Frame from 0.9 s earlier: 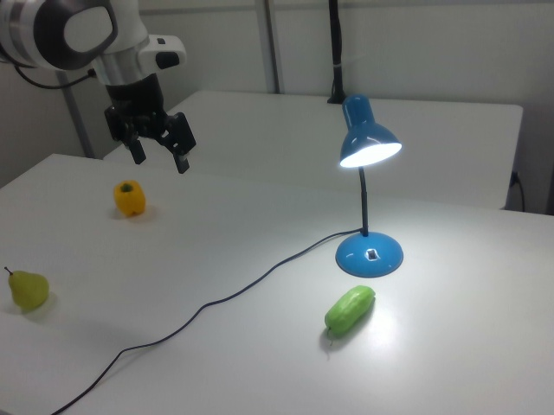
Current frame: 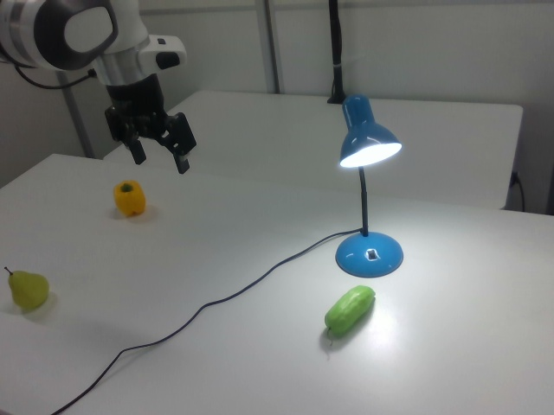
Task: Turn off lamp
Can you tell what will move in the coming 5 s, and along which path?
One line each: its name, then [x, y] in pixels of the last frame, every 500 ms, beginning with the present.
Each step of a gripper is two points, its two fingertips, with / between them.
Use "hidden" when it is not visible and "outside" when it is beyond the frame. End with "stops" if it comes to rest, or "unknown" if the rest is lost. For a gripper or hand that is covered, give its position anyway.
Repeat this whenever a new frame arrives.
gripper: [185, 170]/[145, 162] [178, 174]/[154, 168] [167, 173]/[165, 172] [187, 201]/[187, 200] [258, 227]/[258, 227] [312, 230]/[312, 230] [357, 240]/[357, 240] [373, 244]/[373, 244] [375, 235]/[375, 234] [372, 240]/[372, 239] [372, 245]/[372, 245]

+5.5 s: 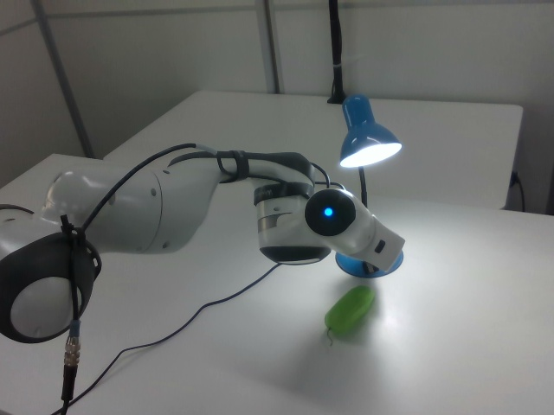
gripper: [373, 249]/[372, 248] [373, 252]/[373, 251] [374, 252]/[374, 252] [374, 253]/[374, 253] [377, 257]/[376, 257] [369, 258]/[369, 258] [340, 284]/[334, 278] [306, 286]/[270, 261] [237, 218]/[205, 188] [172, 166]/[140, 146] [167, 165]/[127, 155]

